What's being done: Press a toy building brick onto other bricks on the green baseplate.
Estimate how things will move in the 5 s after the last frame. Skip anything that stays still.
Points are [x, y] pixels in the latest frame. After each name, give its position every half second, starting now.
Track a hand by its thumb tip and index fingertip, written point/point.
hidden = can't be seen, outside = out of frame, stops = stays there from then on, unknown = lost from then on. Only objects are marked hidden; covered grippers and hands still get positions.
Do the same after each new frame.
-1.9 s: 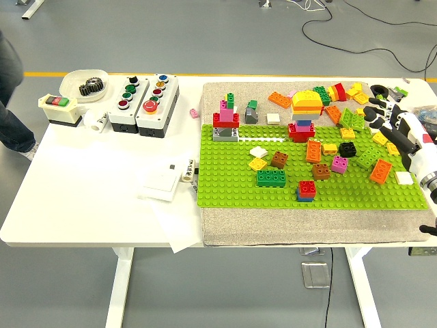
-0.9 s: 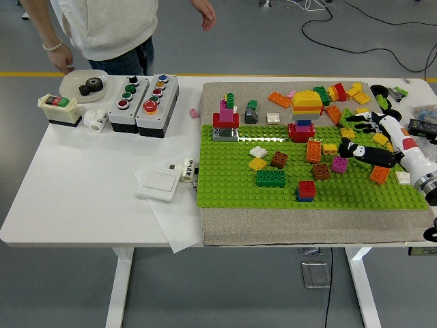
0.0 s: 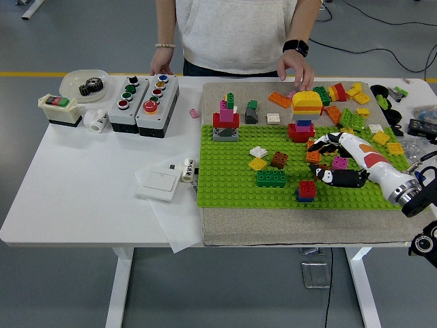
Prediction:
robot hand: [310, 165]/[308, 150] [281, 178]/[280, 156] [266, 181]/[263, 158] [259, 185]/[256, 161] [263, 185]/[260, 161] [265, 188]/[263, 163] [268, 188]/[266, 163] [267, 188]/[266, 165] [264, 185]/[268, 167] [264, 186]/[270, 170] [263, 186]/[269, 171]
human hand on the left: [171, 74]/[164, 79] [178, 77]/[171, 81] [178, 77]/[171, 81] [178, 77]/[171, 81] [178, 77]/[171, 81] [178, 77]/[169, 80] [167, 78]/[147, 77] stops
human hand on the right: [283, 79]/[296, 86] [272, 98]/[279, 109] [271, 97]/[279, 109] stops

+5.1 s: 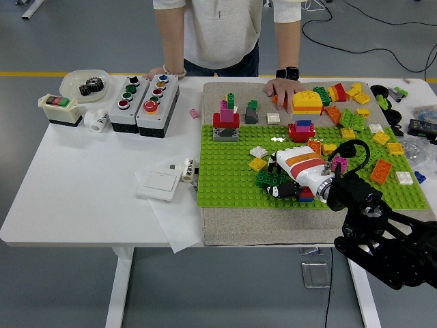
dark green 2x4 brick: [270, 180] [269, 180] [269, 180] [267, 179] [256, 182] [251, 186] [263, 182] [286, 175] [296, 174] [298, 176] [302, 181]
robot hand: [263, 187]/[269, 172] [261, 187]/[268, 172] [261, 187]/[268, 172] [258, 185]/[266, 170] [248, 188]/[254, 172] [243, 194]/[247, 177] [256, 191]/[259, 172] [279, 184]/[281, 165] [288, 183]/[291, 165] [292, 184]/[294, 167] [296, 189]/[298, 171]

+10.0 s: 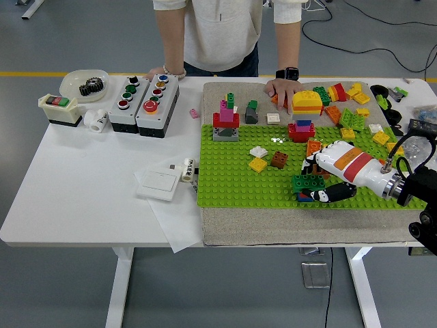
robot hand: [302, 191]/[303, 174] [303, 192]/[300, 174] [302, 195]/[297, 172] [298, 198]/[288, 156] [291, 182]/[286, 145] [285, 172]/[285, 152] [282, 177]/[282, 161] [280, 186]/[281, 168] [283, 194]/[284, 175] [290, 194]/[291, 176] [295, 196]/[297, 180]

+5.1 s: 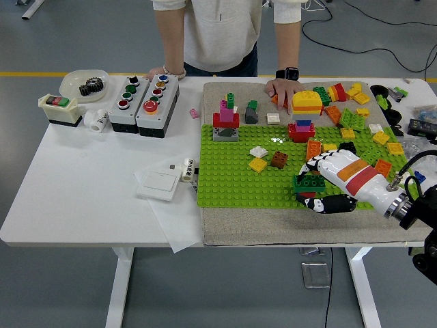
robot hand: [296, 196]/[298, 181] [300, 193]/[303, 177] [301, 195]/[304, 178] [302, 196]/[305, 181] [303, 197]/[306, 182] [302, 198]/[305, 183] [302, 199]/[304, 184] [302, 198]/[304, 183] [303, 196]/[304, 180] [301, 197]/[301, 181] [289, 212]/[290, 196]
human hand on the left: [171, 79]/[144, 78] [171, 79]/[144, 78] [171, 79]/[144, 78] [171, 79]/[144, 78] [171, 79]/[144, 78] [171, 79]/[144, 78] [171, 79]/[145, 79] [216, 65]/[212, 70] [218, 82]/[213, 84] [197, 88]/[189, 84] [197, 89]/[189, 84]

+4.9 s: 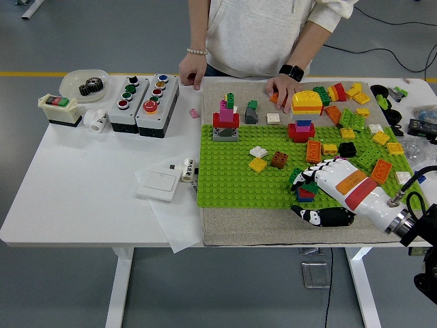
robot hand: [291, 207]/[292, 191] [285, 227]/[287, 212] [286, 231]/[288, 217] [292, 227]/[293, 213] [293, 215]/[294, 200] [293, 196]/[294, 175] [296, 189]/[296, 157] [291, 189]/[292, 155] [293, 189]/[296, 161] [297, 190]/[301, 165] [298, 191]/[303, 167]

